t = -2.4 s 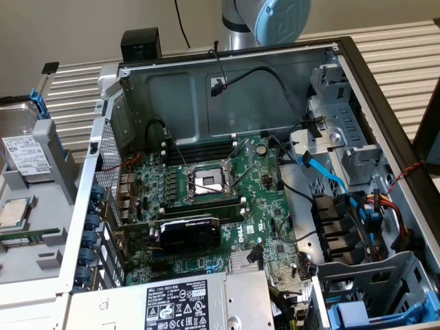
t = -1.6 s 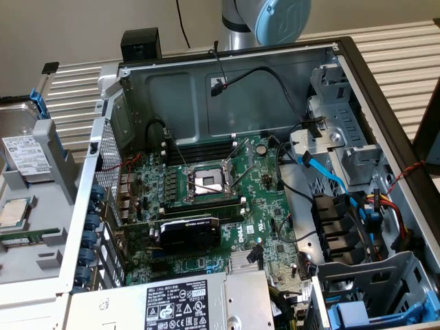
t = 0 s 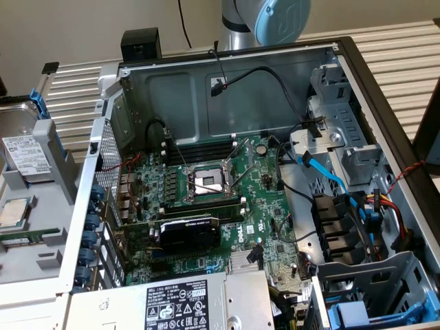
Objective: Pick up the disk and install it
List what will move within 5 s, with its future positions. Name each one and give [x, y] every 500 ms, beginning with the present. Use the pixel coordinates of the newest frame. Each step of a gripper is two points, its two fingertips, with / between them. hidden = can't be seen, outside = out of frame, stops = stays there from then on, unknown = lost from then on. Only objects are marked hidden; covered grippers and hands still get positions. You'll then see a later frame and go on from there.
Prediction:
black robot gripper: [0, 118]/[4, 103] [1, 124]/[5, 108] [1, 129]/[6, 113] [2, 135]/[7, 118] [2, 140]/[8, 123] [2, 142]/[8, 124] stops

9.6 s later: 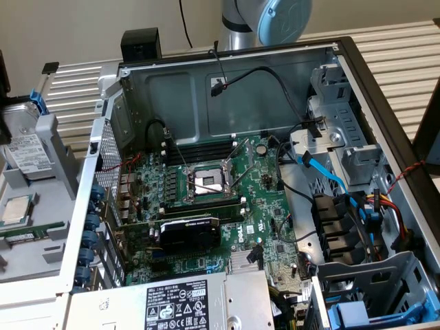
hard disk in blue caddy: [21, 139] [21, 139] [21, 140] [21, 140] [21, 140] [21, 139] [21, 138] [21, 137] [19, 134] [17, 129] [14, 120]
black robot gripper: [5, 143]/[10, 131] [5, 144]/[9, 132] [5, 144]/[9, 133] [5, 145]/[9, 133] [5, 145]/[9, 133] [5, 144]/[9, 133] [5, 143]/[10, 131] [5, 141]/[9, 130] [3, 138]/[7, 127] [2, 134]/[5, 122] outside

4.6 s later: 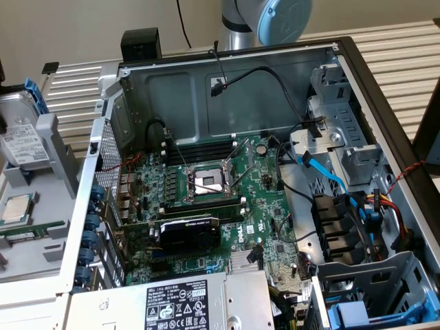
hard disk in blue caddy: [16, 129] [14, 118] [11, 108] [8, 98] [5, 88] [7, 75] [8, 62] [9, 49] [10, 38] [16, 29] [24, 22]

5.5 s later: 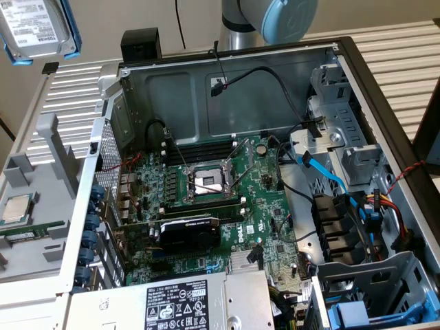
hard disk in blue caddy: [33, 16] [41, 11] [51, 6] [62, 4] [70, 4] [83, 3] [94, 2] [103, 2] [114, 0] [121, 0] [128, 0]

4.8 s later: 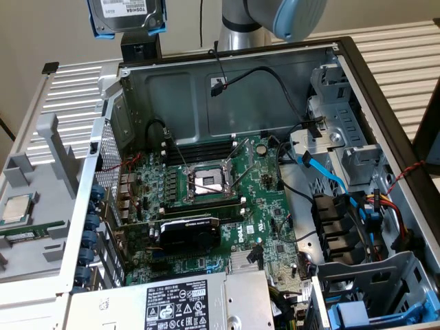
hard disk in blue caddy: [125, 0] [132, 0] [139, 0] [144, 2] [150, 3] [158, 6] [166, 10] [171, 16] [184, 20] [197, 23] [209, 25]

